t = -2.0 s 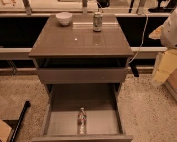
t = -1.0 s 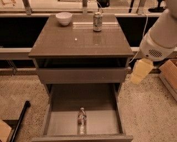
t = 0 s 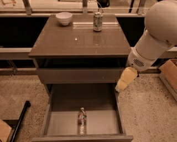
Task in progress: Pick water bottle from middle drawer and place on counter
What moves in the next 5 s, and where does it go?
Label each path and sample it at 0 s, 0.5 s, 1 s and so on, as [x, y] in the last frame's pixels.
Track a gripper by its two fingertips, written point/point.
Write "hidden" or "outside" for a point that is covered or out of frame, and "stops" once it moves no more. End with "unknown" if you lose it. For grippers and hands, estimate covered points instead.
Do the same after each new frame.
robot gripper with yellow fingers: [118, 90]/[134, 61] [112, 93]/[131, 69] [106, 97]/[128, 76] [101, 95]/[124, 82] [97, 94]/[120, 87] [94, 95]/[118, 90] [90, 98]/[116, 97] [84, 101]/[109, 103] [79, 104]/[103, 108] [74, 108]/[98, 113] [70, 111]/[94, 116]

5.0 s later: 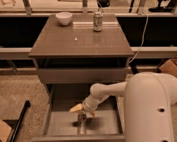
clear plastic water bottle: [82, 122] [82, 122] [81, 122] [82, 121] [85, 117] [92, 108] [103, 100] [119, 79] [127, 57] [128, 42] [122, 37]
robot gripper with yellow fingers: [70, 111]/[94, 116] [71, 115]/[92, 121] [74, 118]/[88, 122] [77, 119]/[86, 121] [82, 114]/[90, 116] [88, 106]/[96, 107] [99, 98]/[106, 98] [114, 78]/[120, 77] [121, 56]/[127, 54] [122, 42]/[129, 40] [116, 38]/[123, 36]

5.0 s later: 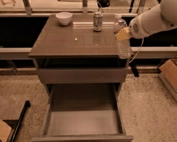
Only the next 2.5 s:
clear plastic water bottle: [122, 37] [113, 31] [104, 32] [96, 34] [93, 36] [93, 37]
robot gripper with yellow fingers: [116, 38]/[123, 36] [108, 33]/[115, 30] [99, 34]/[105, 30] [92, 36]/[97, 32] [88, 40]/[96, 31] [86, 44]/[96, 31]

